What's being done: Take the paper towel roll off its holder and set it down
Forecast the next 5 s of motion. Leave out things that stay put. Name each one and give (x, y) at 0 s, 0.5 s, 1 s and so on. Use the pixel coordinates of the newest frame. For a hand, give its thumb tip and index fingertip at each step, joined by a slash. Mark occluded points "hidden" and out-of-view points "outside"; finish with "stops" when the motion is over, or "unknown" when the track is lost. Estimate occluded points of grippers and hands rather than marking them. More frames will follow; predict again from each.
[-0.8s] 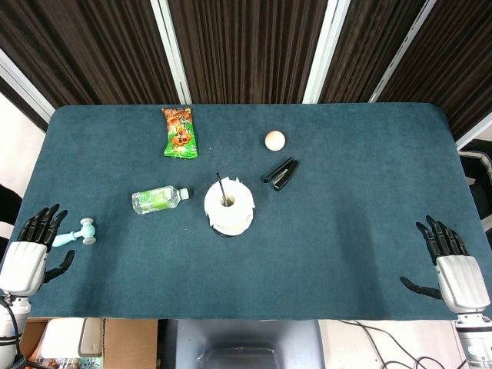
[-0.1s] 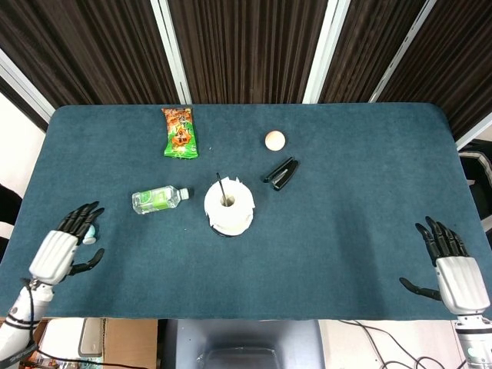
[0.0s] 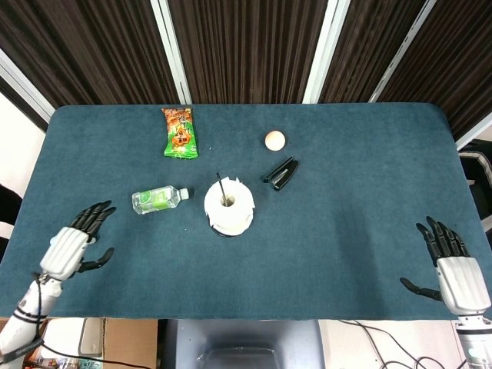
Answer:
white paper towel roll: (229, 206) (229, 206) (229, 206) (229, 206) (243, 206) (253, 206) (255, 208) (248, 200) (214, 168) (146, 175) (136, 206)
black wire paper towel holder: (226, 209) (226, 209) (226, 209) (226, 209) (240, 209) (249, 206) (252, 208) (251, 212) (249, 209) stops
left robot hand: (113, 249)/(115, 208) (161, 234)/(165, 195) (188, 234)/(195, 196) (208, 238)/(218, 200) (229, 235)/(235, 197) (244, 230)/(246, 193) (247, 224)/(249, 199) (237, 215)/(240, 195) (200, 196)/(205, 170) (135, 203)/(138, 177) (126, 228)/(127, 205)
right robot hand: (401, 279)/(417, 224) (403, 281)/(420, 224) (404, 281)/(423, 225) (406, 284)/(424, 227) (407, 284)/(426, 226) (409, 284)/(428, 226) (409, 284)/(429, 225) (407, 285)/(424, 227) (405, 285)/(422, 228) (404, 284)/(420, 227) (402, 284)/(417, 227)

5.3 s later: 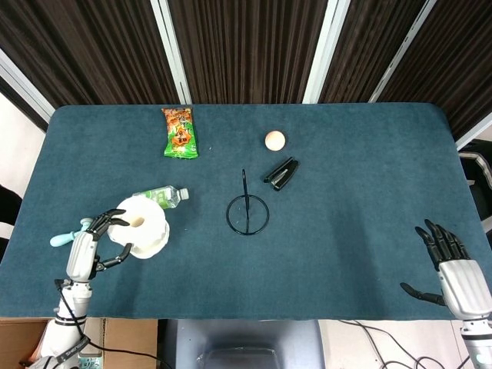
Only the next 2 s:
left robot hand: (130, 244)/(129, 224) (134, 246)/(129, 222) (123, 256)/(115, 216) (82, 251)/(81, 209) (68, 254)/(69, 212)

